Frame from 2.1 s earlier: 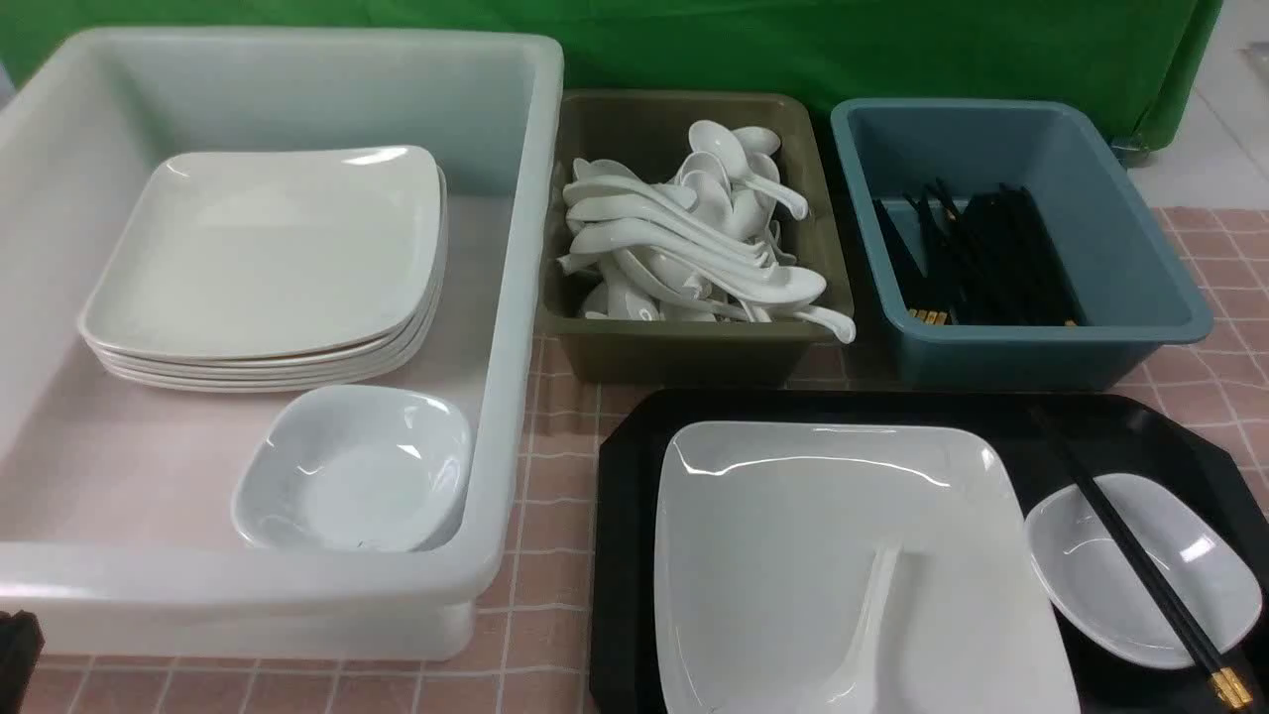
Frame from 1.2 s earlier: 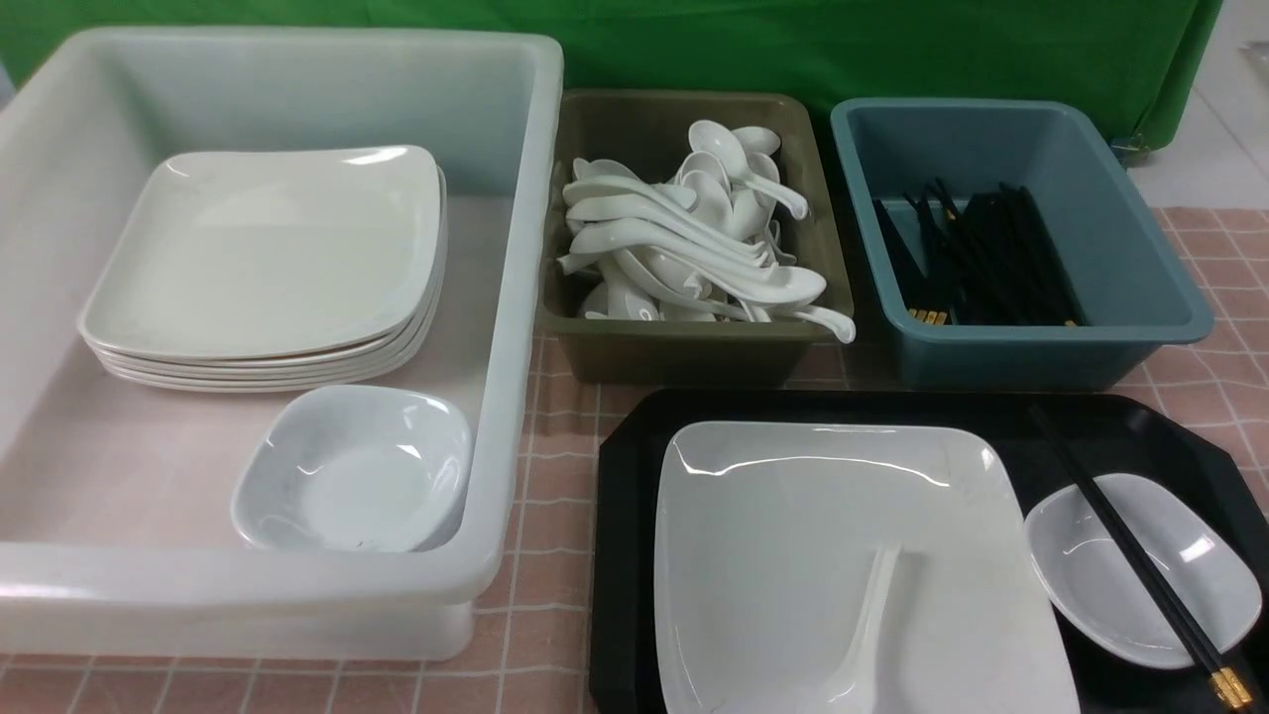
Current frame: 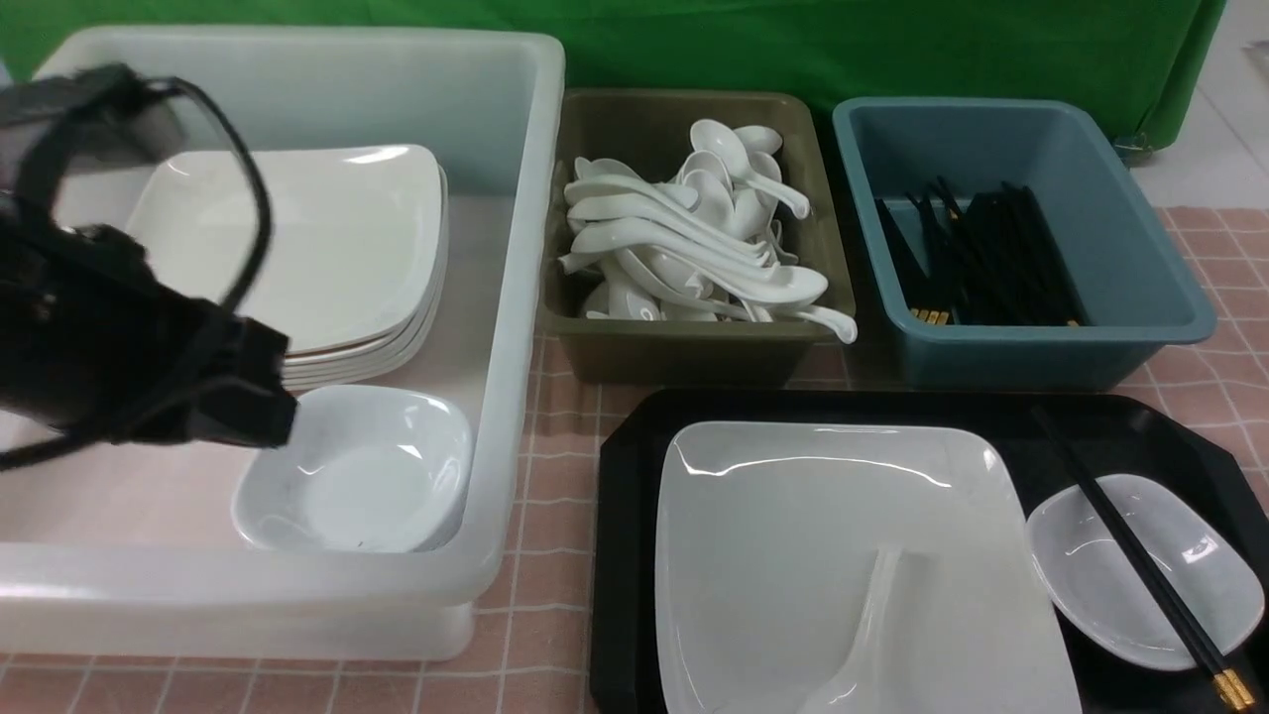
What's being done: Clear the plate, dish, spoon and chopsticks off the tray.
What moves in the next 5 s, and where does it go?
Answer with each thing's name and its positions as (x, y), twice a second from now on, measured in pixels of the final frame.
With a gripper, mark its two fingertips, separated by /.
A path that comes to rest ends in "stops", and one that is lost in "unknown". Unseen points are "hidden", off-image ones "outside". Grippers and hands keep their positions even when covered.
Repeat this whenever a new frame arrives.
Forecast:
black chopsticks with gold ends: (1144, 561) (1144, 561) (1145, 562) (1160, 539) (1175, 322) (1117, 145) (1026, 219) (983, 254) stops
white soup spoon: (863, 647) (863, 647) (863, 647) (863, 647) (863, 647) (863, 647) (863, 647) (863, 647) (839, 556) (789, 361) (681, 232)
robot's left gripper: (269, 410)/(272, 410) (828, 600)/(828, 600) (955, 552)/(956, 553) (940, 542)/(942, 543) (917, 206)/(919, 207) (860, 161)/(861, 161) (866, 384)/(867, 384) (860, 543)/(899, 564) (858, 576)/(899, 604) (883, 283)/(897, 290) (713, 115)/(726, 119)
robot's right gripper: outside outside (1100, 568)/(1179, 565) (1135, 596)/(1157, 595) (1174, 206)/(1200, 205) (1075, 120)/(1099, 124) (1077, 196)/(1116, 197) outside outside outside (1181, 216)/(1191, 211)

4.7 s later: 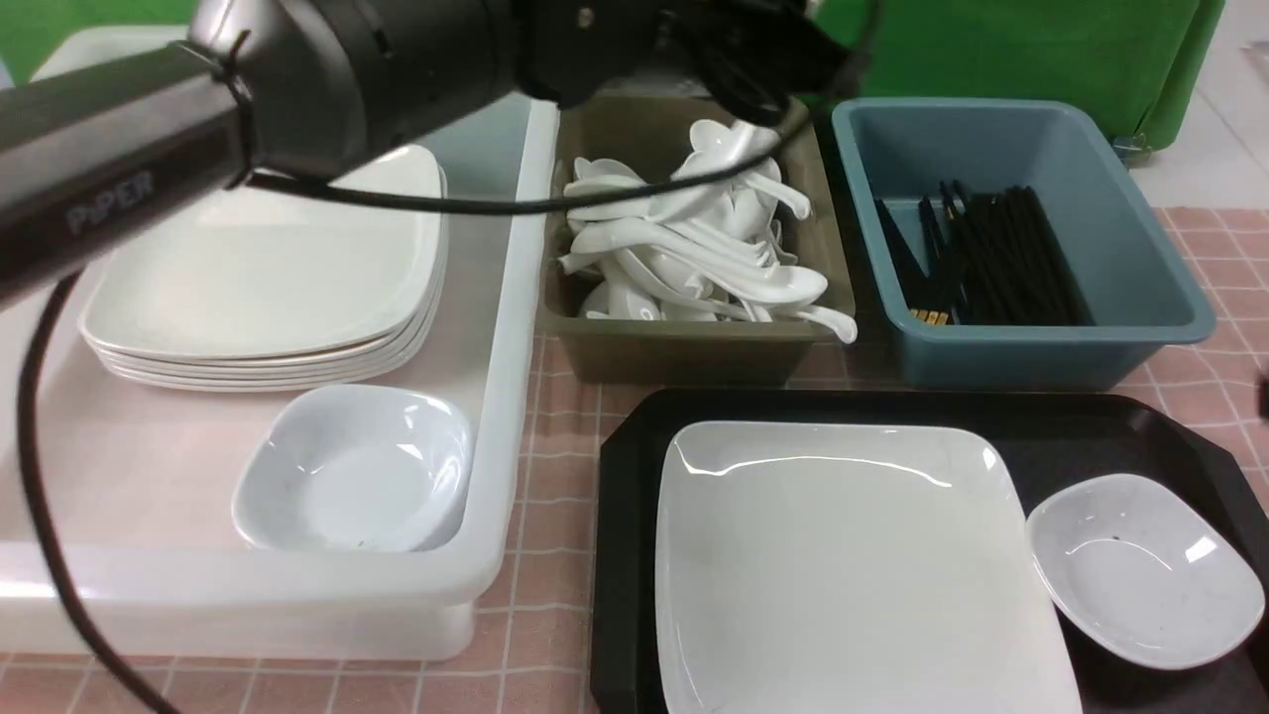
white soup spoon: (694, 186) (672, 262) (674, 263) (674, 264) hidden hidden (674, 264) stops
small white dish: (1144, 569) (1144, 569) (1144, 569) (1144, 569) (1165, 560) (1057, 384) (617, 198) (353, 407) (349, 464) stops
robot's left gripper: (790, 52)/(804, 57) (701, 159)/(731, 168) (666, 186)/(697, 195) (778, 488)/(779, 488) (813, 476)/(814, 477) (773, 421)/(774, 422) (279, 214)/(280, 214) (15, 304)/(17, 304) (124, 284)/(126, 284) (716, 571)/(717, 572) (821, 666)/(822, 667)
robot's right gripper: outside (1117, 273)/(1128, 268) (1128, 594)/(1194, 552) (1104, 676)/(1158, 629) (1104, 641)/(1132, 612) (1191, 463)/(1203, 456) (605, 234)/(615, 224) (335, 445)/(345, 427) (398, 405)/(456, 311) (1151, 528)/(1162, 527) (1062, 698)/outside

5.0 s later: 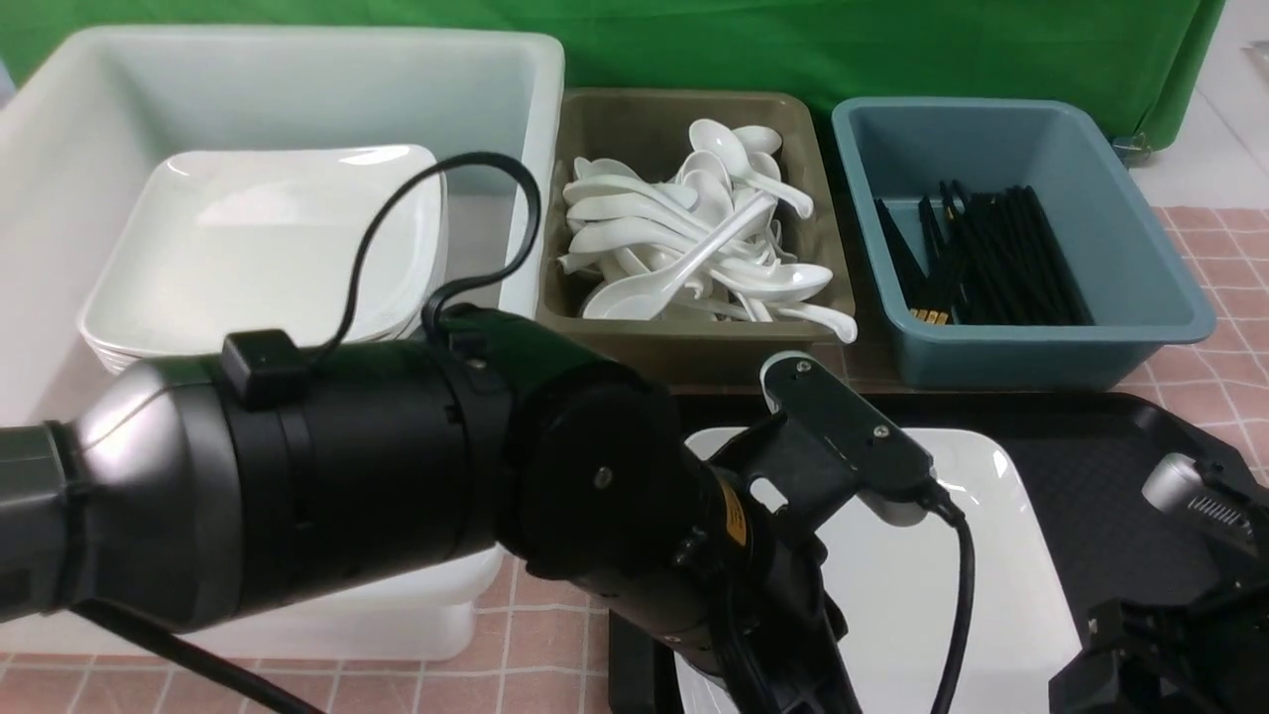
large white square plate: (874, 587) (872, 587) (870, 547) (699, 296) (504, 99) (270, 140) (256, 246) stops
robot's left gripper: (821, 666)/(822, 667) (778, 645)/(780, 646) (661, 472)/(662, 473) (356, 221)/(358, 221) outside outside outside (329, 129)/(330, 129) (234, 159)/(236, 159) (153, 432)/(155, 433) (127, 426)/(129, 427)
robot's right gripper: (1062, 698)/outside (1023, 706)/outside (1060, 629)/(1074, 636) (1138, 305)/(1148, 310) (658, 77)/(667, 84) (433, 175)/(443, 184) (389, 172)/(431, 204) outside outside outside outside

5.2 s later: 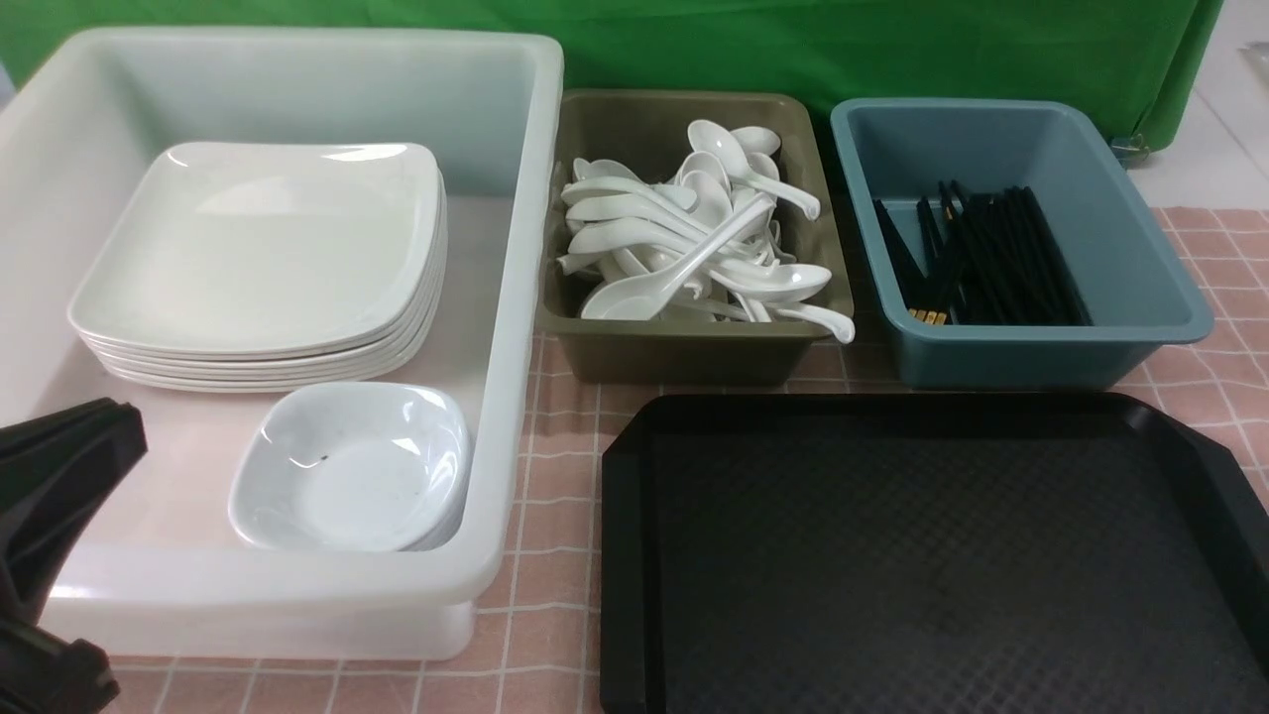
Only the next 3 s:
robot's left gripper: (125, 425)/(127, 426) outside (24, 627)/(26, 627) stops

